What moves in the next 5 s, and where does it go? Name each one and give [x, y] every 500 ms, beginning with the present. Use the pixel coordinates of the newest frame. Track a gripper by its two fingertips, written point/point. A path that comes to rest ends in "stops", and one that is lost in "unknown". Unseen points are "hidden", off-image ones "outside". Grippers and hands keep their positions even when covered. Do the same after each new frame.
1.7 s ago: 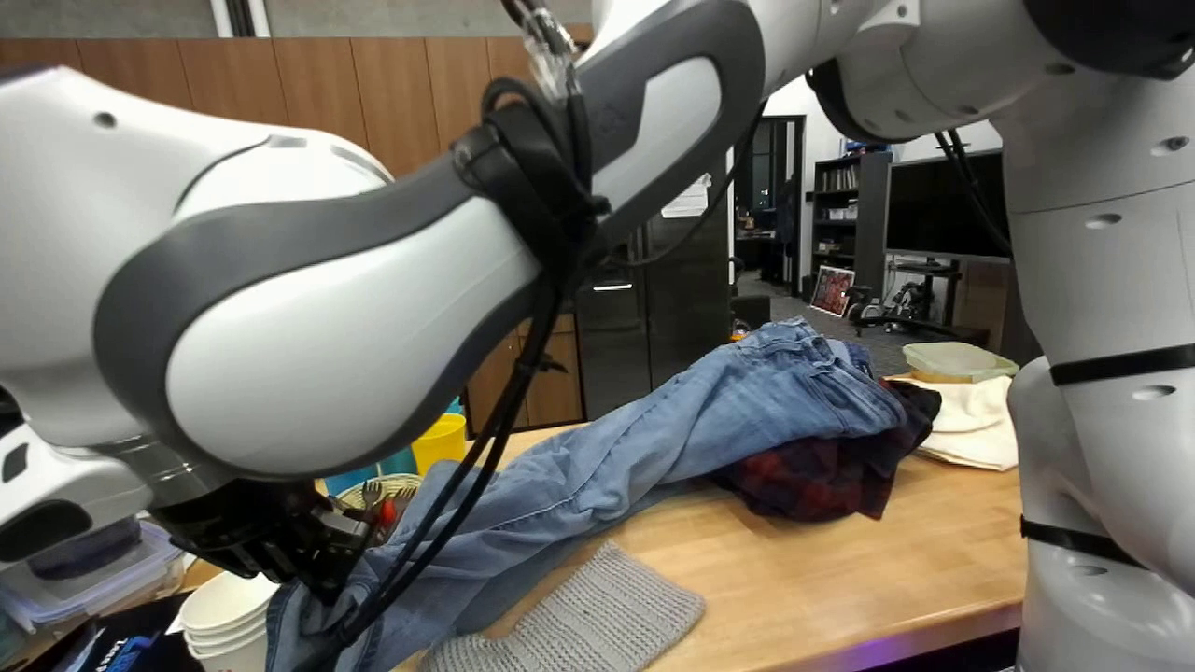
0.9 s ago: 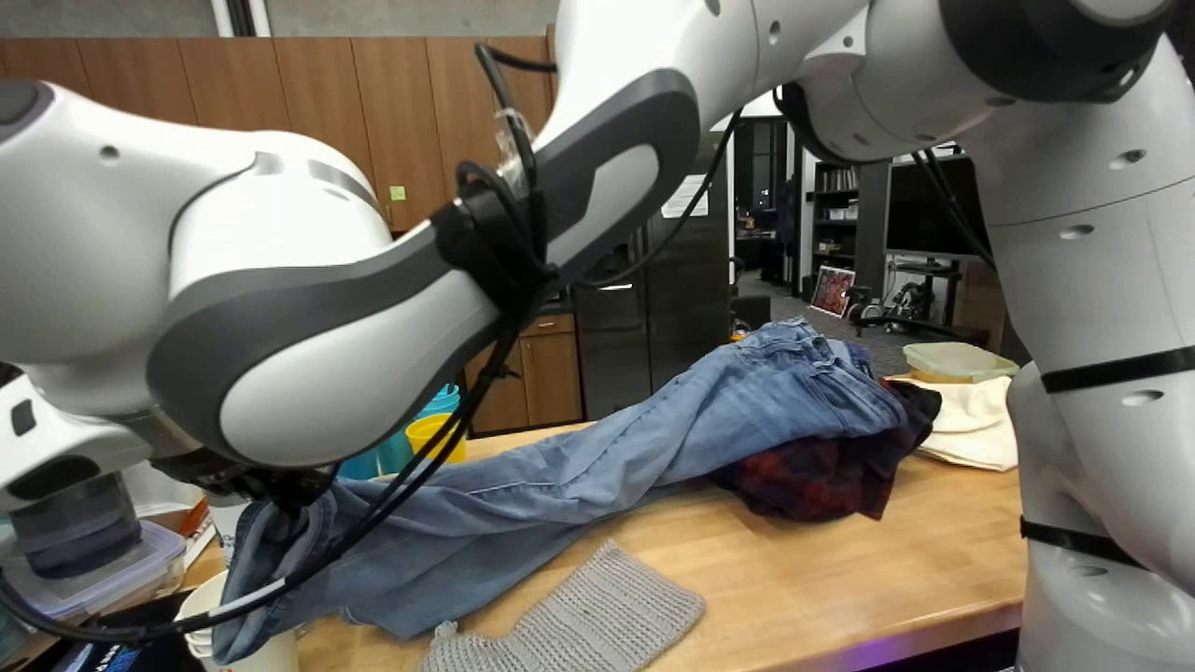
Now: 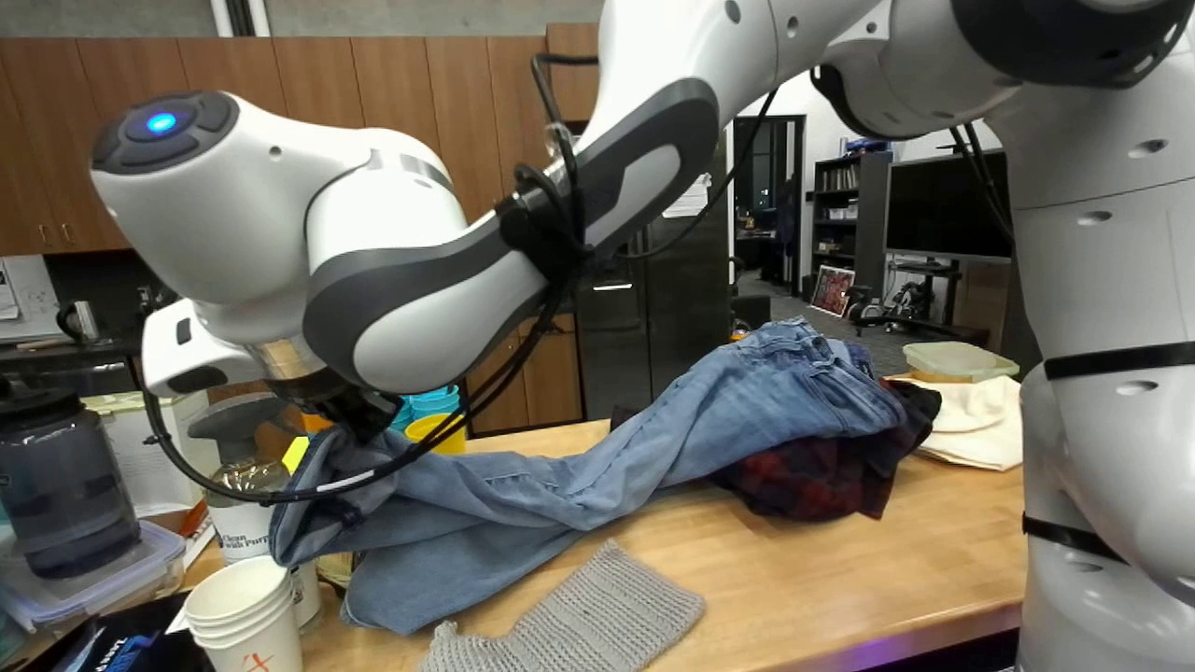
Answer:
gripper: [351, 428]/[369, 434] [363, 396]/[415, 419] [411, 335]/[467, 374] [519, 289]/[558, 331] [608, 291]/[636, 333] [666, 283]/[680, 324] [705, 281]/[708, 317] [729, 294]/[726, 326] stops

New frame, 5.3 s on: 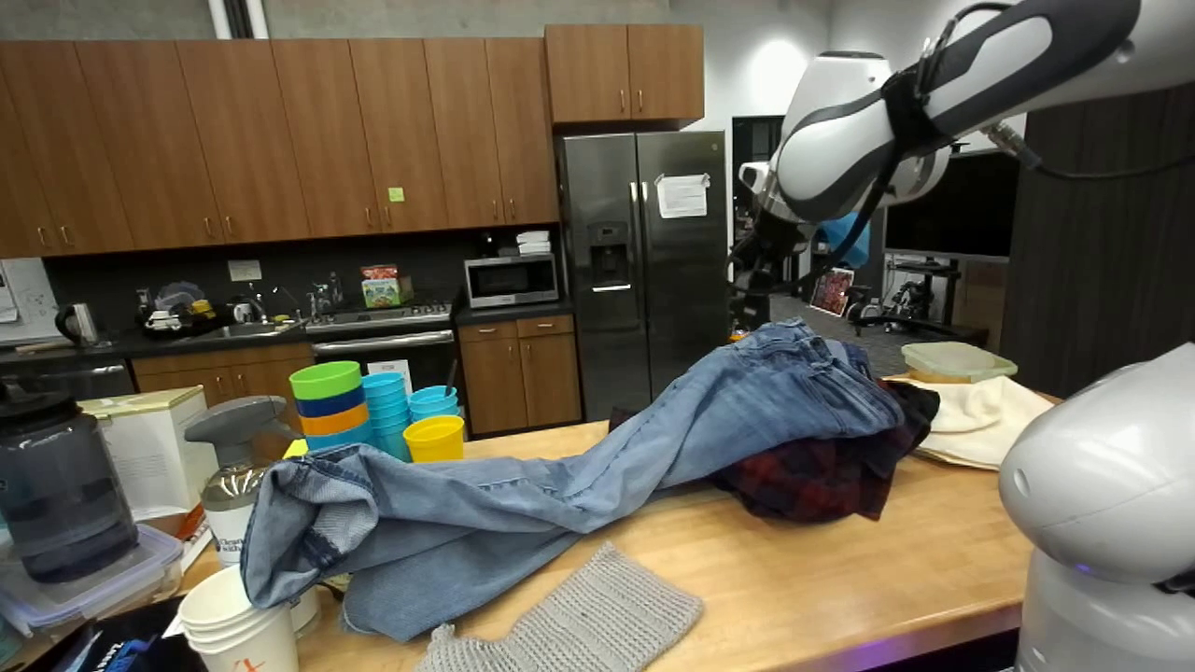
blue jeans: [570, 474] [570, 474] [570, 474] [570, 474] [570, 474] [570, 474] [570, 474] [570, 474] [575, 474] [612, 493] [654, 497]
red plaid shirt: [814, 450] [814, 450] [814, 450] [814, 450] [814, 450] [814, 450] [814, 450] [814, 450] [815, 450] [831, 453] [858, 461]
grey knitted cloth: [575, 623] [575, 623] [575, 623] [575, 623] [575, 623] [575, 623] [575, 623] [575, 623] [575, 623] [587, 626] [614, 631]
gripper: [757, 294]/[746, 324] [801, 312]/[778, 332] [825, 300]/[794, 308] [830, 313]/[797, 320] [835, 345]/[801, 351] [843, 358]/[809, 360] [832, 363]/[817, 363] [826, 361]/[824, 361] [840, 355]/[838, 355] [889, 361]/[887, 360] [953, 370]/[950, 369]

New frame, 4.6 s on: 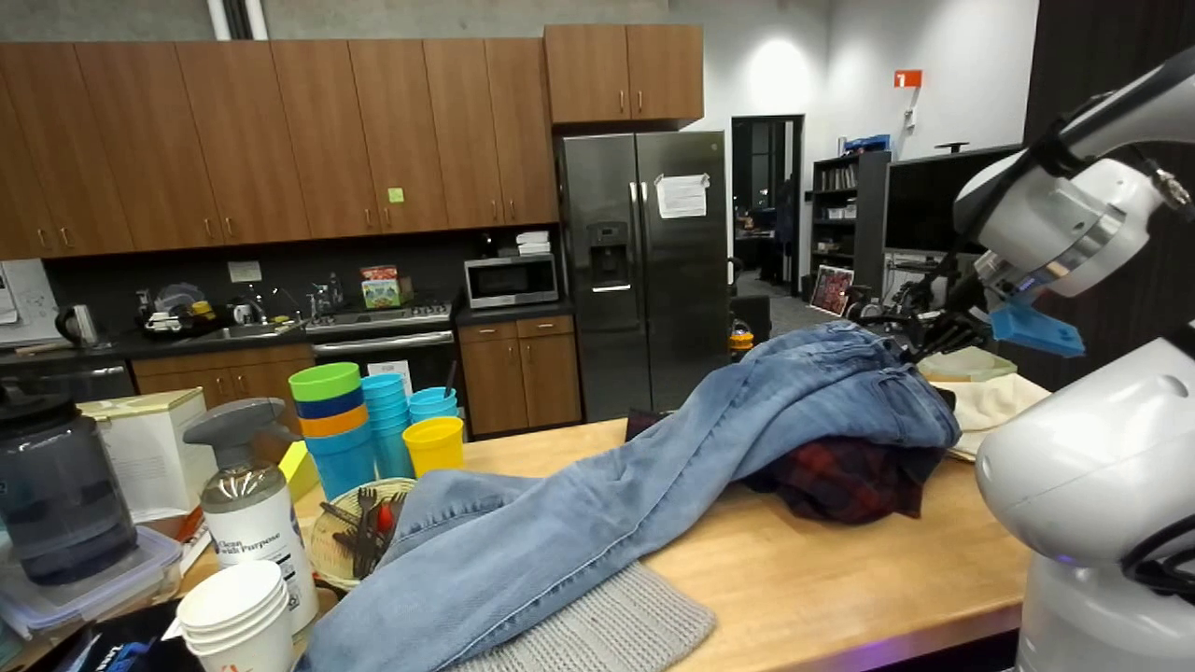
blue jeans: [622, 498] [662, 497] [679, 497] [695, 498] [703, 498] stops
red plaid shirt: [835, 454] [864, 462] [880, 468] [895, 473] stops
grey knitted cloth: [590, 627] [620, 632] [633, 636] [644, 639] stops
gripper: [906, 363]/[903, 363] [958, 371]/[956, 370] [985, 372]/[982, 371] [1025, 368]/[1022, 367] [1038, 344]/[1013, 341] [989, 289]/[957, 298] [893, 259]/[878, 280] [793, 260]/[792, 291] [733, 292]/[740, 326] [693, 299]/[706, 332] [681, 297]/[689, 326]

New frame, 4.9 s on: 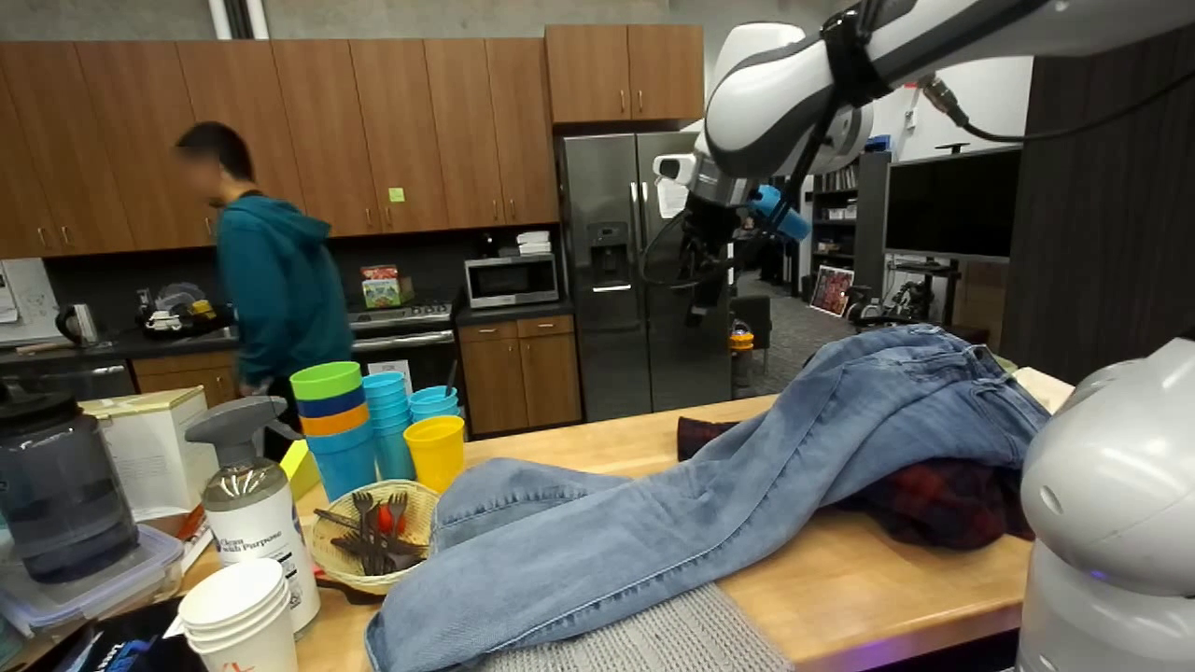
gripper: [680, 298]/[690, 328] [695, 307]/[698, 334] [707, 339]/[707, 365] [712, 352]/[711, 378] [712, 352]/[711, 378] [709, 358]/[710, 384] [691, 402]/[697, 430] [690, 417]/[698, 444] [709, 408]/[718, 434] [721, 437]/[732, 463] [721, 454]/[726, 466]

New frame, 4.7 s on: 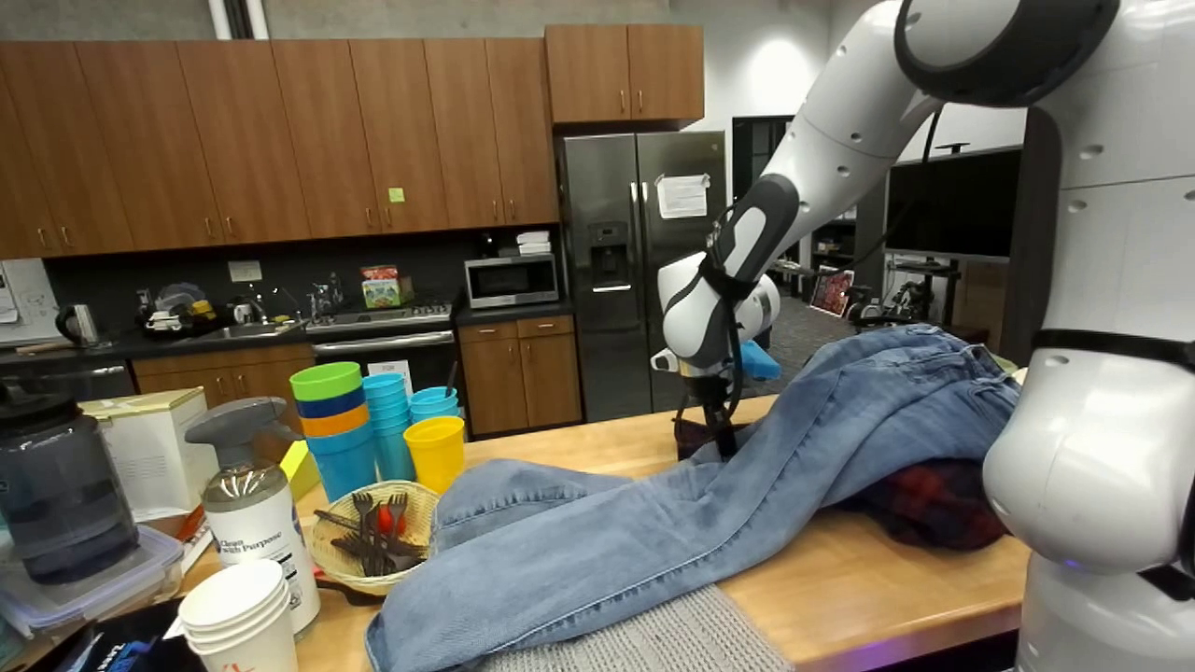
blue jeans: [706, 498] [706, 495] [706, 488] [706, 480] [705, 476] [703, 474] [696, 473] [688, 476] stops
gripper: [723, 452]/[732, 471] [718, 453]/[720, 458] [696, 424]/[697, 427] [689, 391]/[689, 394] [702, 374]/[701, 376] [698, 360]/[696, 362] [672, 363]/[671, 365] [658, 369]/[657, 372] [656, 359]/[649, 375] [664, 349]/[653, 376] [690, 360]/[684, 388]

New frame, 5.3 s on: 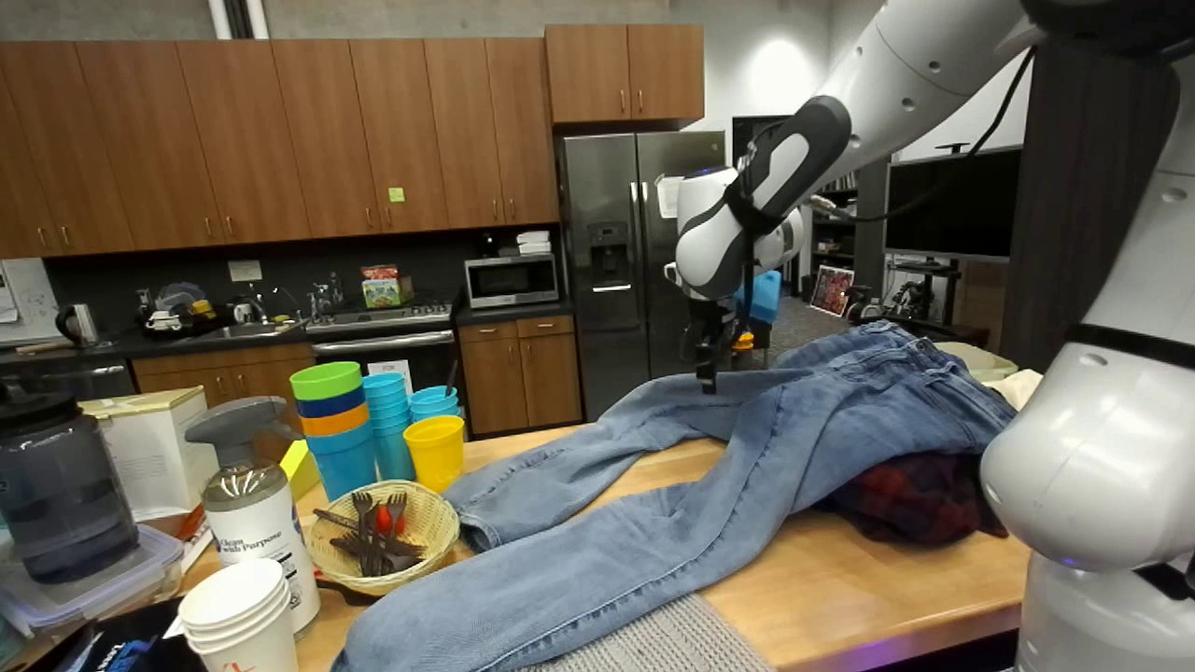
gripper: [717, 365]/[709, 393] [768, 380]/[755, 404] [799, 368]/[783, 392] [808, 346]/[791, 371] [819, 366]/[805, 390] [805, 390]/[799, 416] [765, 400]/[778, 432] [741, 417]/[772, 445] [745, 434]/[761, 442] [743, 427]/[745, 428] [715, 409]/[716, 410]

